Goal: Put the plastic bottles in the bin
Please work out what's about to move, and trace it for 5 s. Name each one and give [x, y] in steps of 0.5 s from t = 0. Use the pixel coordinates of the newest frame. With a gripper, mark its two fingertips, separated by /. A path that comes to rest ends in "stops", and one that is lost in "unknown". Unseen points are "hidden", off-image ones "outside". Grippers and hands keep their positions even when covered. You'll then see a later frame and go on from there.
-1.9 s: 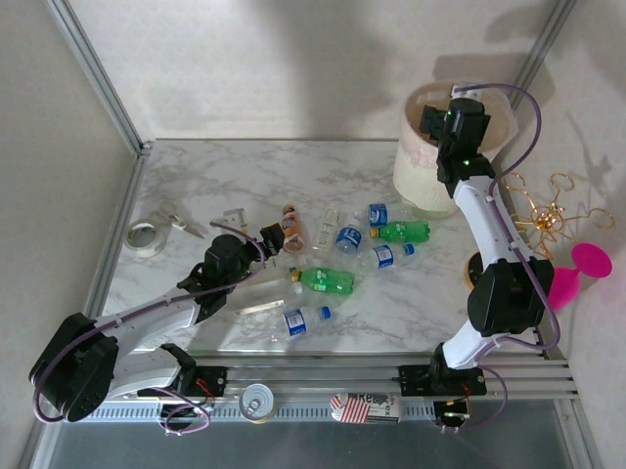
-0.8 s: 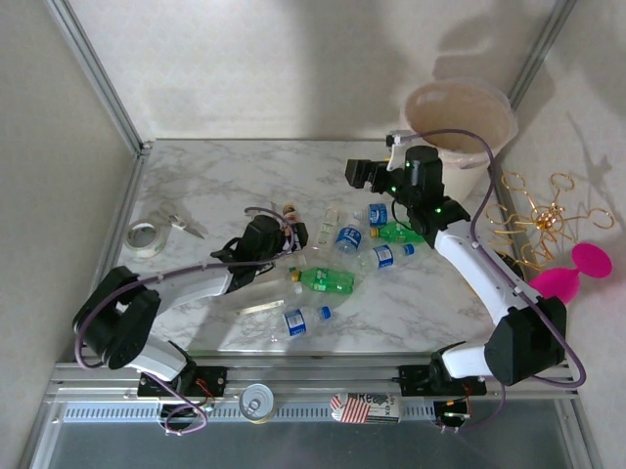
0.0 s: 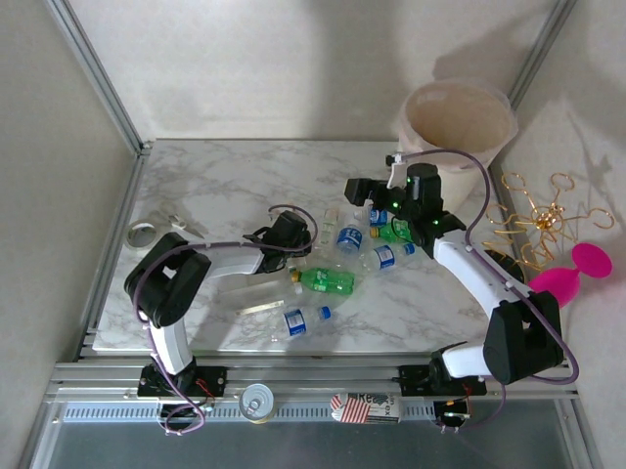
brown drink bottle: [292, 230] [291, 221] [288, 208] [289, 204] [291, 200] [311, 183] [361, 144] [450, 95] hidden hidden hidden
robot's left gripper: [281, 241]/[304, 239] [282, 241]/[299, 240] [282, 215]/[300, 214] [289, 220]/[306, 225] [289, 222]/[305, 227] [276, 221]/[306, 229] [235, 228]/[267, 225] [218, 240]/[246, 229] [214, 242]/[240, 228] [214, 244]/[239, 230] [250, 228]/[276, 218]
robot's right gripper: [348, 184]/[374, 185] [347, 192]/[373, 194] [324, 197]/[345, 198] [293, 202]/[308, 201] [285, 210]/[296, 209] [285, 198]/[295, 197] [354, 144]/[369, 145] [439, 94]/[459, 98] [435, 116]/[459, 121] [427, 108]/[466, 116] [369, 136]/[405, 135]

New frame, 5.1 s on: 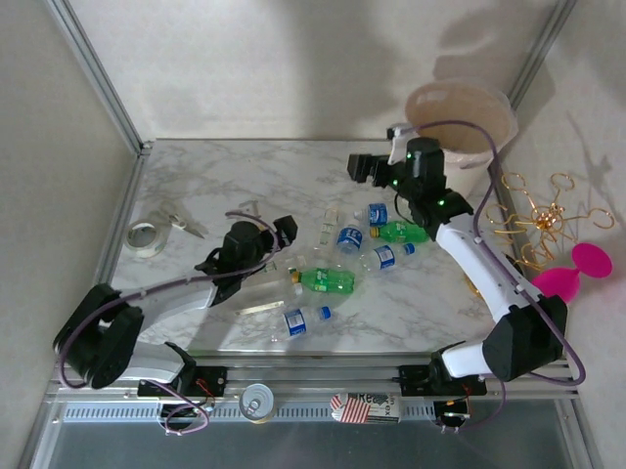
clear bottle with pale label: [327, 232] [327, 232] [327, 232] [327, 231] [326, 229] [324, 224] [324, 210] [328, 200] [338, 202] [351, 183] [381, 137]
robot's left gripper: [263, 227]/[290, 219] [299, 233]/[322, 231] [310, 241]/[332, 240] [310, 236]/[332, 235] [305, 243]/[328, 243] [308, 237]/[324, 238] [310, 225]/[326, 225] [316, 228]/[330, 232] [318, 230]/[335, 237] [291, 226]/[321, 232] [244, 231]/[273, 223]
robot's right gripper: [354, 157]/[387, 156] [346, 208]/[373, 212] [346, 204]/[372, 208] [346, 204]/[373, 209] [348, 203]/[375, 208] [348, 202]/[375, 207] [335, 204]/[357, 206] [320, 210]/[337, 212] [320, 209]/[331, 210] [328, 196]/[342, 197] [389, 117]/[411, 119]

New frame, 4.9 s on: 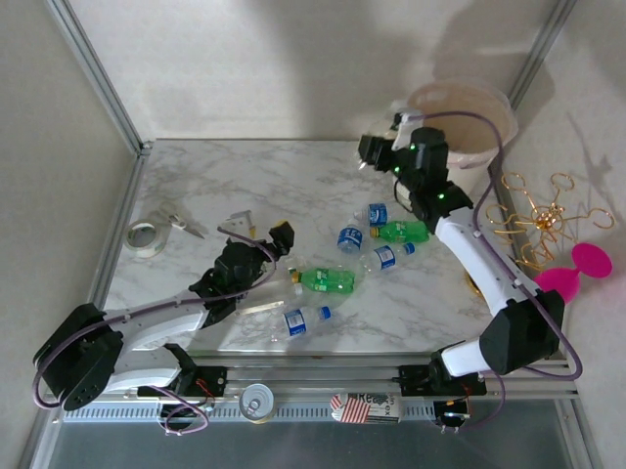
robot's left gripper: [255, 226]/[285, 221] [232, 238]/[259, 226] [230, 239]/[257, 227] [229, 239]/[256, 226] [235, 238]/[263, 226] [239, 239]/[266, 227] [235, 243]/[263, 231] stops
robot's right gripper: [365, 138]/[385, 138] [446, 90]/[470, 97] [433, 117]/[458, 123] [434, 106]/[468, 114] [397, 130]/[432, 137] [372, 214]/[401, 228] [381, 249]/[403, 269] [378, 249]/[395, 270] [376, 252]/[393, 270] [381, 256]/[393, 269] [381, 249]/[393, 259]

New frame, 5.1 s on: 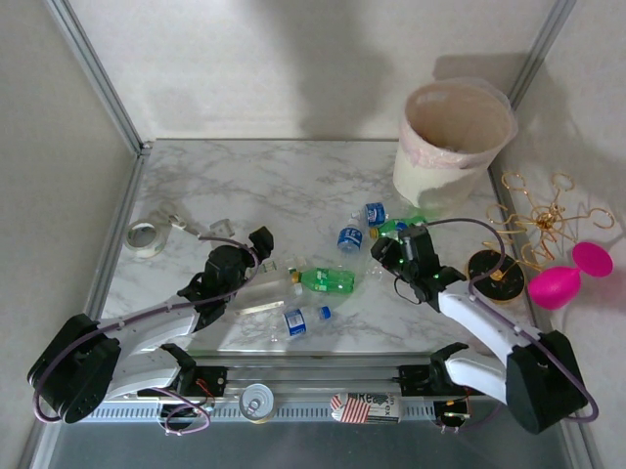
clear bottle with blue cap: [386, 250] [382, 177] [438, 111] [442, 112] [432, 137] stops
blue-label bottle with white cap: [348, 240] [348, 240] [348, 240] [348, 240] [348, 240] [348, 240] [348, 240] [348, 240] [346, 238] [339, 227] [333, 217]
robot's left gripper: [234, 240]/[262, 228] [240, 238]/[267, 227] [242, 240]/[269, 230] [251, 239]/[279, 230] [273, 235]/[300, 229] [315, 235]/[344, 234] [330, 251]/[359, 256] [332, 251]/[355, 256] [333, 250]/[351, 254] [325, 226]/[341, 229] [323, 227]/[338, 231]
robot's right gripper: [377, 247]/[389, 256] [369, 173]/[383, 177] [428, 106]/[444, 113] [434, 108]/[456, 116] [429, 92]/[465, 104] [386, 151]/[414, 160] [382, 184]/[408, 194] [381, 186]/[408, 195] [379, 185]/[405, 193] [365, 186]/[384, 188] [331, 206]/[346, 205]

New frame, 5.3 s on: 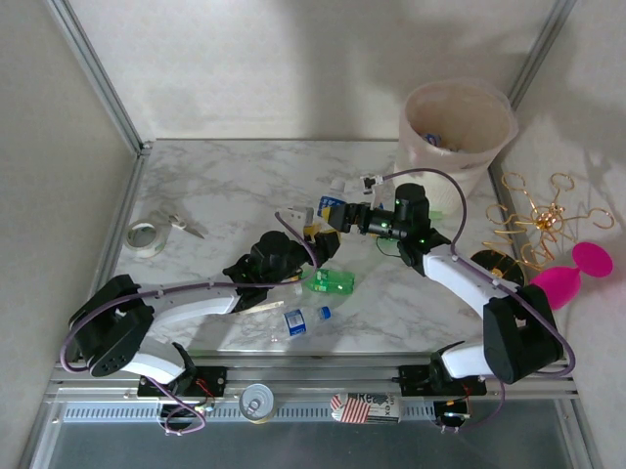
blue-label bottle with white cap: [329, 210] [351, 183] [374, 156] [387, 140] hidden hidden hidden hidden hidden hidden hidden
robot's left gripper: [321, 226]/[337, 230] [317, 225]/[340, 232] [297, 229]/[327, 236] [252, 226]/[279, 221] [230, 237]/[253, 226] [224, 241]/[246, 229] [226, 243]/[249, 230] [244, 235]/[267, 223] stops
robot's right gripper: [323, 213]/[337, 211] [322, 212]/[332, 211] [337, 179]/[350, 179] [422, 103]/[439, 108] [452, 93]/[471, 101] [440, 99]/[471, 111] [429, 98]/[466, 108] [374, 179]/[406, 181] [370, 213]/[401, 215] [373, 219]/[405, 218] [373, 223]/[405, 225]

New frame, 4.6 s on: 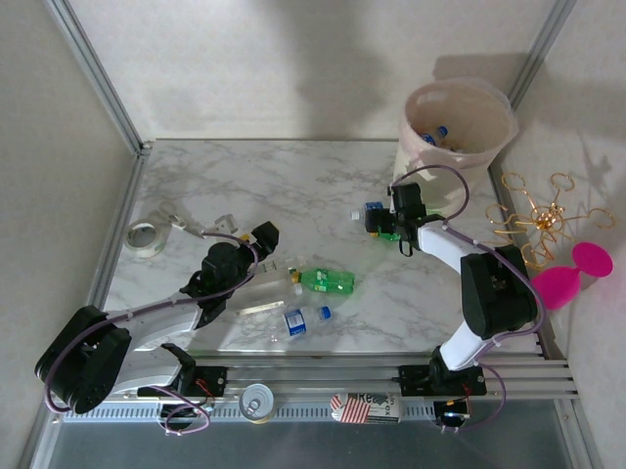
green bottle with yellow cap: [400, 230] [400, 237] [399, 247] [398, 255] [398, 266] [395, 269] [391, 263] [386, 258] [375, 213] [416, 125] [438, 107]
robot's left gripper: [248, 235]/[270, 223] [247, 235]/[270, 223] [247, 235]/[270, 223] [246, 233]/[268, 221] [246, 234]/[268, 221] [244, 236]/[266, 224] [241, 236]/[263, 224] [237, 237]/[259, 225] [224, 238]/[244, 222] [209, 244]/[226, 225] [213, 247]/[233, 230]
robot's right gripper: [373, 219]/[405, 219] [373, 226]/[405, 229] [381, 223]/[414, 228] [382, 233]/[413, 239] [382, 245]/[413, 253] [369, 263]/[400, 271] [375, 268]/[400, 274] [376, 264]/[392, 268] [360, 217]/[375, 219] [397, 121]/[416, 122] [433, 101]/[451, 105]

